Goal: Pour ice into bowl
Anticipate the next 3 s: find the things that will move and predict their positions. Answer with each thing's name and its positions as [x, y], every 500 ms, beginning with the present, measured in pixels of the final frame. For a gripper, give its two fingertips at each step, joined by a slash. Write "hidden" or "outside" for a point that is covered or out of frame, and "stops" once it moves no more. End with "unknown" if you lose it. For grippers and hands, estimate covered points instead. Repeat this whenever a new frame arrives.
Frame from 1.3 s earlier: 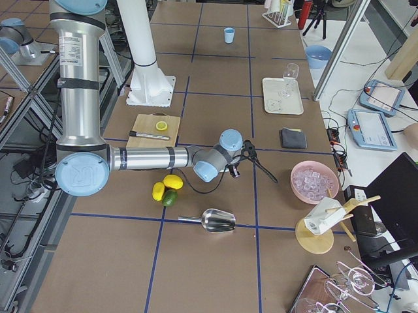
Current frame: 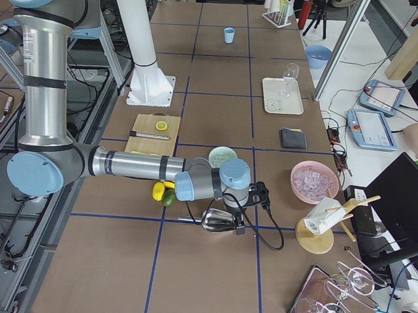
robot's right gripper: [231, 209]/[236, 232] [225, 206]/[225, 230] [224, 201]/[227, 224] stops

